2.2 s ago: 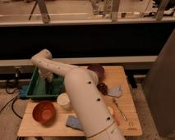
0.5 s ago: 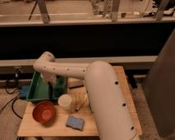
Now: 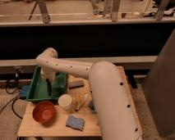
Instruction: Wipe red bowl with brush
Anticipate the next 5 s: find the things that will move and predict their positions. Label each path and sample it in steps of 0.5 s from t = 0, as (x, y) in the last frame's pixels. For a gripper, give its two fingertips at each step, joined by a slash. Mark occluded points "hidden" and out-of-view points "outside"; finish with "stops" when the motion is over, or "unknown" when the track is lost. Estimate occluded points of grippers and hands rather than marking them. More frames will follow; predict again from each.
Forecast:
black-handled brush: (49, 85) (48, 88) (48, 94) (49, 101) (49, 107) (50, 112) (50, 112) (51, 112) (51, 113) (49, 117) (49, 122)
robot's right gripper: (47, 83)/(46, 83) (46, 87)/(44, 86) (44, 95)/(42, 95) (43, 105)/(42, 105) (42, 109)/(41, 109) (44, 109)/(42, 109) (46, 109)/(41, 110) (49, 109)/(40, 110) (43, 111)/(42, 111) (39, 117)/(38, 117) (40, 124)/(39, 124)

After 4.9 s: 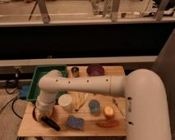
black-handled brush: (49, 122) (51, 124) (53, 123) (52, 122) (50, 124) (48, 127) (50, 128) (54, 124) (53, 124) (50, 123) (49, 124)
robot's right gripper: (40, 123)/(38, 123) (43, 125)/(41, 125) (45, 124)/(43, 125) (43, 122)/(42, 123) (40, 123)/(39, 123) (38, 129)/(37, 130) (41, 131)/(40, 132) (46, 126)/(45, 127) (44, 122)/(43, 123) (40, 122)/(39, 123) (40, 128)/(38, 128)

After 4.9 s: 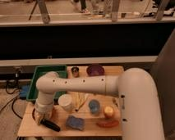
black-handled brush: (48, 123) (51, 124) (53, 124) (51, 123) (48, 121) (51, 123) (53, 125) (53, 120) (48, 119) stops
robot's right gripper: (40, 127)/(38, 127) (42, 129)/(41, 130) (46, 126)/(44, 126) (42, 121)/(41, 122) (39, 123)/(38, 124) (39, 129)/(38, 130) (45, 127)/(43, 128) (45, 122)/(44, 123) (37, 121)/(36, 122) (37, 124)/(35, 124) (42, 126)/(40, 126)

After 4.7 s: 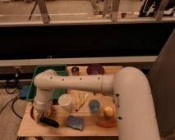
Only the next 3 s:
black-handled brush: (47, 121) (48, 119) (48, 116) (48, 114) (46, 120) (48, 122) (52, 121)
robot's right gripper: (38, 125)/(37, 126) (44, 124)/(42, 125) (44, 118)/(42, 118) (40, 117)/(39, 118) (37, 123)/(35, 124) (39, 128)/(37, 129) (45, 125)/(43, 125)

